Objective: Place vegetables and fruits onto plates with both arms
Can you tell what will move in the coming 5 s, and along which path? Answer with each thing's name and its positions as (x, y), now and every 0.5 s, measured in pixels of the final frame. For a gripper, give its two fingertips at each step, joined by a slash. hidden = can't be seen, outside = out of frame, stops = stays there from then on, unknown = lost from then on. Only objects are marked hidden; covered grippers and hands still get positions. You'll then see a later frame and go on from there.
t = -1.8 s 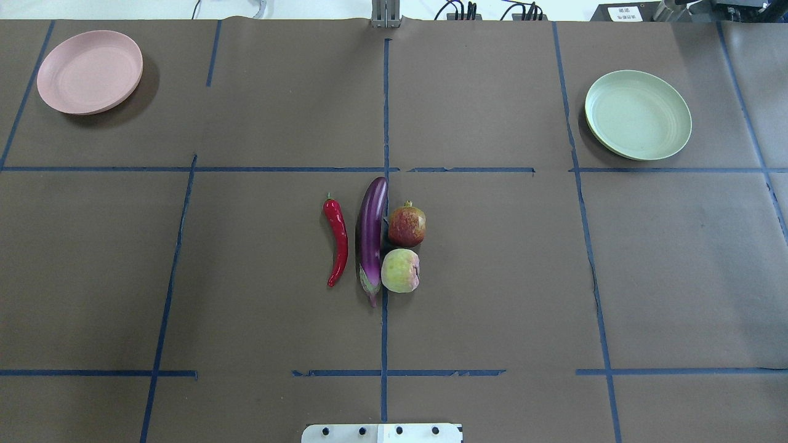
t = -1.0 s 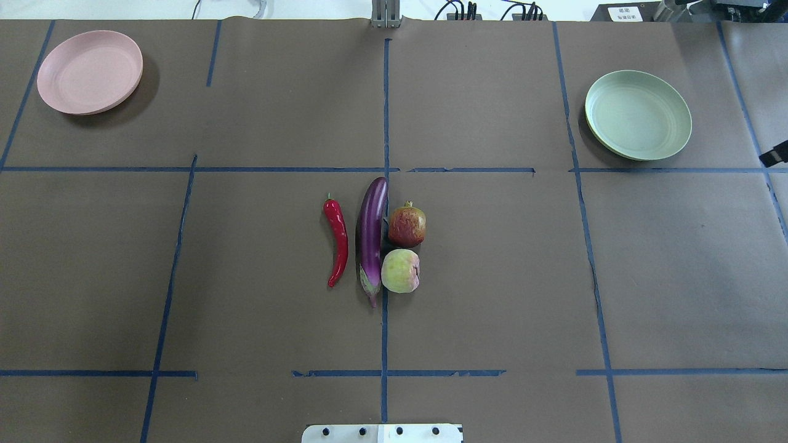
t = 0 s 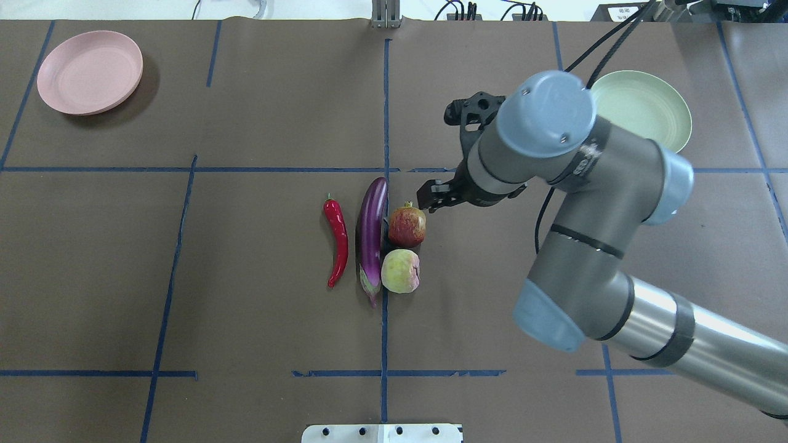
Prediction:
pale green peach: (400, 271) (400, 271) (400, 271) (401, 269) (401, 265) (462, 207) (533, 160) (608, 131) (658, 112) (661, 117) (664, 122)
robot's right gripper: (431, 207)/(481, 201) (373, 242)/(421, 236) (381, 263)/(427, 255) (381, 274)/(426, 265) (384, 270)/(418, 264) (425, 223)/(462, 213) (525, 142)/(559, 128) (610, 112)/(636, 97) (650, 124)/(675, 110) (654, 121)/(686, 106) (702, 107)/(741, 99)

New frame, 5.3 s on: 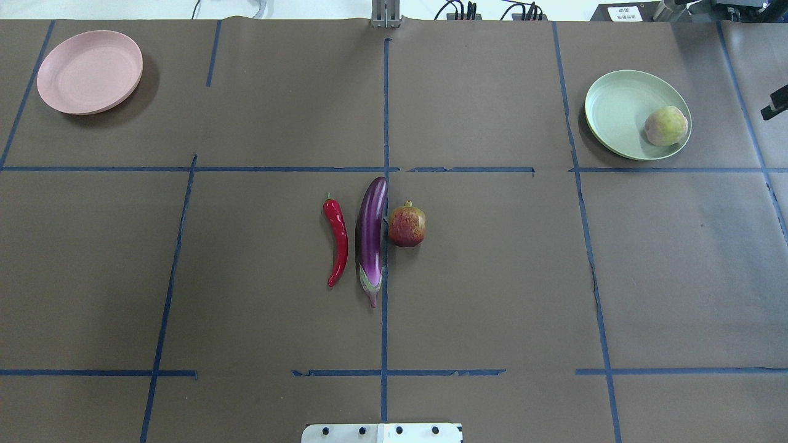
purple eggplant: (371, 239) (371, 239) (371, 239) (371, 239) (371, 239) (371, 239) (371, 239) (342, 222) (252, 132) (140, 65) (82, 59)
robot's left gripper: outside (16, 142)/(66, 145) (183, 207)/(234, 207) (296, 249)/(345, 243) (341, 259)/(385, 253) (349, 261)/(385, 257) (361, 262)/(377, 260) (340, 250)/(354, 248) (225, 142)/(239, 136) (108, 76)/(122, 72) (67, 80)/(81, 78)
robot's right gripper: (765, 118)/outside outside outside stops

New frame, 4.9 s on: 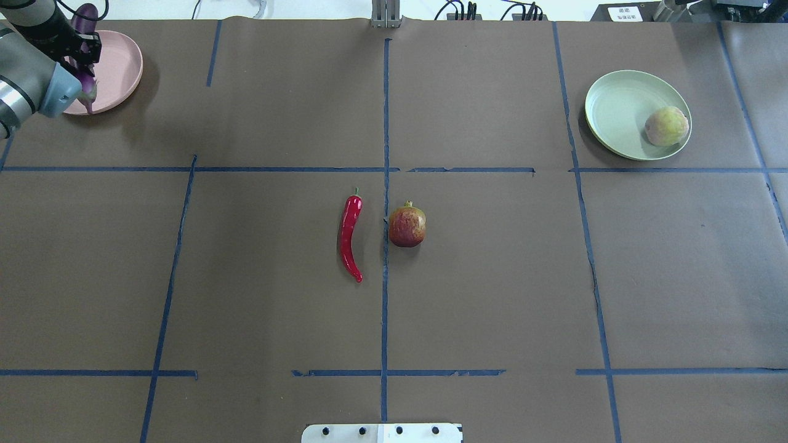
purple eggplant: (85, 57) (69, 69) stops
red pomegranate: (406, 225) (406, 225) (406, 225) (406, 225) (406, 225) (406, 225) (406, 225) (406, 225) (408, 222) (442, 164) (555, 104)
robot's left gripper: (70, 79)/(85, 77) (37, 71)/(73, 70) (2, 66)/(48, 65) outside/(43, 69) outside/(45, 70) (1, 69)/(47, 70) (2, 69)/(48, 70) (2, 70)/(48, 71) (1, 73)/(47, 73) (3, 74)/(49, 75) (10, 77)/(56, 78)
robot's right gripper: outside outside (785, 158)/outside (649, 146)/(690, 135) (492, 169)/(540, 161) (393, 207)/(442, 201) (377, 223)/(424, 215) (387, 233)/(430, 224) (391, 234)/(429, 225) (424, 176)/(460, 167) (542, 110)/(575, 94)

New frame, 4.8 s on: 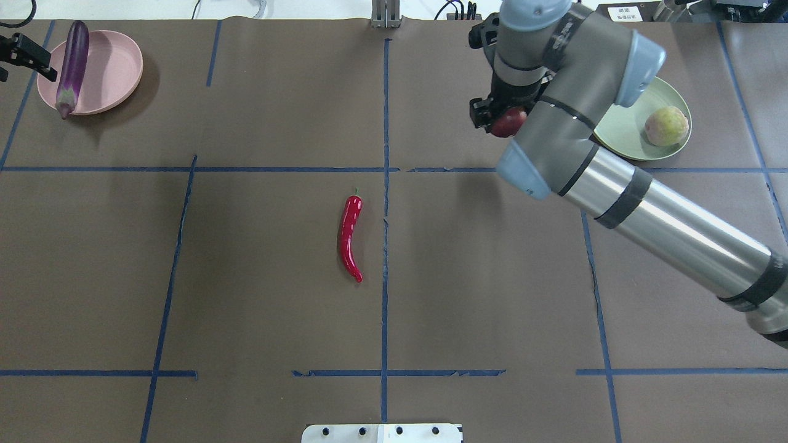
red pomegranate: (507, 117) (602, 94) (612, 103) stops
red chili pepper: (350, 236) (350, 236) (350, 236) (350, 236) (350, 236) (350, 236) (350, 236) (351, 236) (353, 235) (288, 194) (173, 121)
robot's left gripper: (8, 77)/(53, 77) (13, 77)/(58, 78) (14, 76)/(59, 78) (47, 82)/(91, 84) (161, 110)/(203, 108) (251, 137)/(294, 130) (308, 181)/(350, 171) (326, 220)/(365, 213) (338, 240)/(363, 237) (304, 208)/(315, 206) (170, 105)/(182, 102)
robot's right gripper: (488, 130)/(523, 117) (588, 107)/(618, 92) (601, 116)/(636, 98) (635, 89)/(675, 77) (717, 94)/(763, 88) outside outside stops

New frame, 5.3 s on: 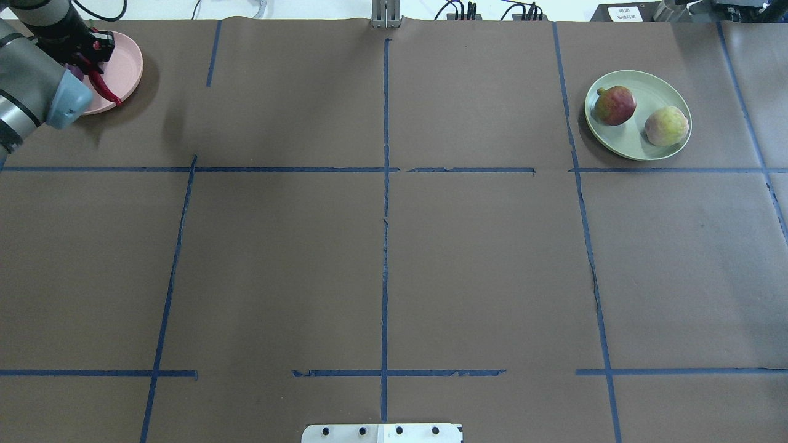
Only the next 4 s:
red chili pepper: (96, 73) (79, 75) (90, 84) stops
robot's left gripper: (92, 72)/(104, 71) (64, 71)/(83, 71) (29, 63)/(73, 66) outside/(23, 88) outside outside outside stops

